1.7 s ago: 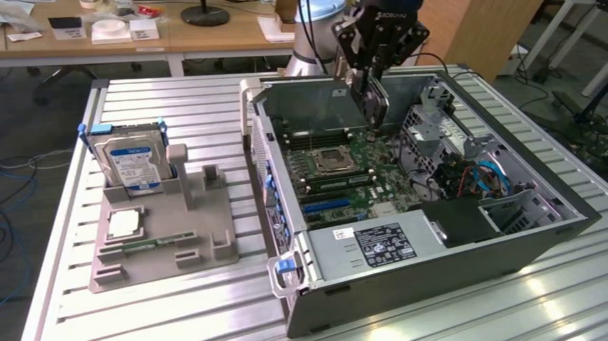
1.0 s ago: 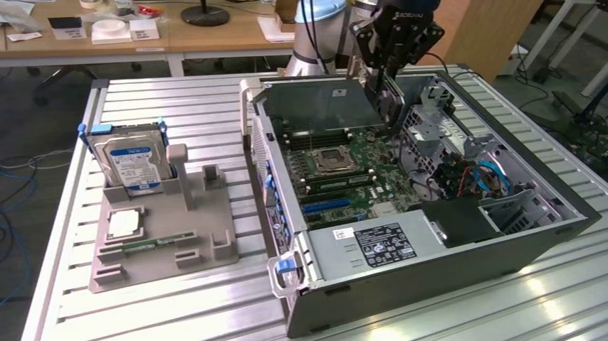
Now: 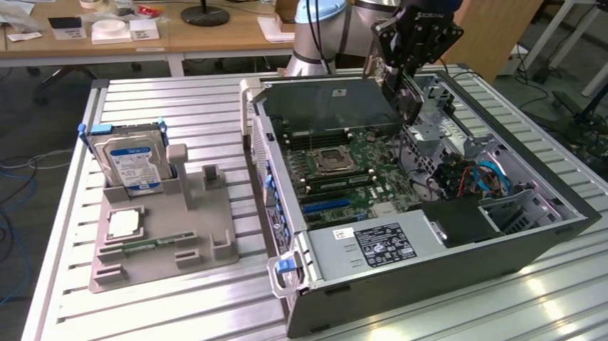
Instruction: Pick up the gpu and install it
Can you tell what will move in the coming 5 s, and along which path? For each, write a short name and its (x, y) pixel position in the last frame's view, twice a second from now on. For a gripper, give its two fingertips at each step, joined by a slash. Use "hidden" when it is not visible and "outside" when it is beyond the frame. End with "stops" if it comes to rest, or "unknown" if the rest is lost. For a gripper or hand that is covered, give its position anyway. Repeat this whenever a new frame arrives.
graphics card: (398, 89) (398, 89) (402, 88) (408, 87) (413, 86) (419, 85) (423, 85) (425, 86) (426, 86) stops
black robot gripper: (395, 91)/(407, 89) (395, 91)/(407, 89) (399, 90)/(410, 88) (405, 89)/(416, 87) (411, 88)/(422, 87) (416, 88)/(427, 86) (420, 87)/(431, 85) (422, 88)/(433, 86) (423, 89)/(435, 87) stops

